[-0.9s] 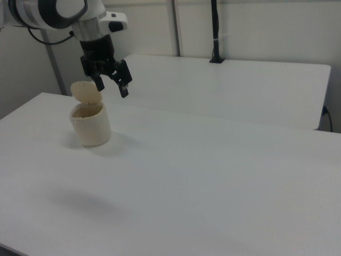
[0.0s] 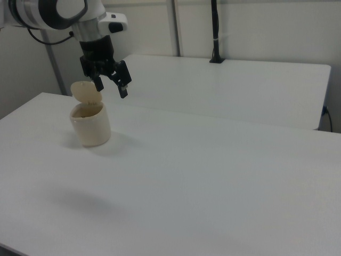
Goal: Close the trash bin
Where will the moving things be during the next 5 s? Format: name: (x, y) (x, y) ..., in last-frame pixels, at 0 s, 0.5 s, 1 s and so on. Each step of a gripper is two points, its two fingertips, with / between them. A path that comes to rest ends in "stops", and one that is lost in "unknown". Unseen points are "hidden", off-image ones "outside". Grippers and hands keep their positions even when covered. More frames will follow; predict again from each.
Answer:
gripper: (124, 96)/(102, 90) (124, 96)/(102, 90) (124, 96)/(102, 90) (124, 96)/(103, 90) (126, 87)/(105, 81) (104, 77)/(94, 63) (91, 72)/(87, 58) (93, 63)/(92, 63) (84, 71)/(84, 71) (84, 76)/(84, 76) (86, 88)/(86, 88)

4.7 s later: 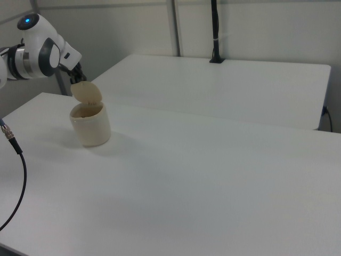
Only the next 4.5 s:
cream trash bin lid: (86, 93) (86, 99) (86, 105) (87, 110) (84, 111) (85, 110) stops
gripper: (85, 80)/(85, 80) (86, 93)/(86, 93) (86, 105)/(86, 104) (86, 111)/(86, 111) (84, 114)/(84, 114) (85, 105)/(85, 105) (86, 91)/(86, 91) (90, 85)/(89, 85) (102, 89)/(102, 89) (112, 91)/(108, 89)

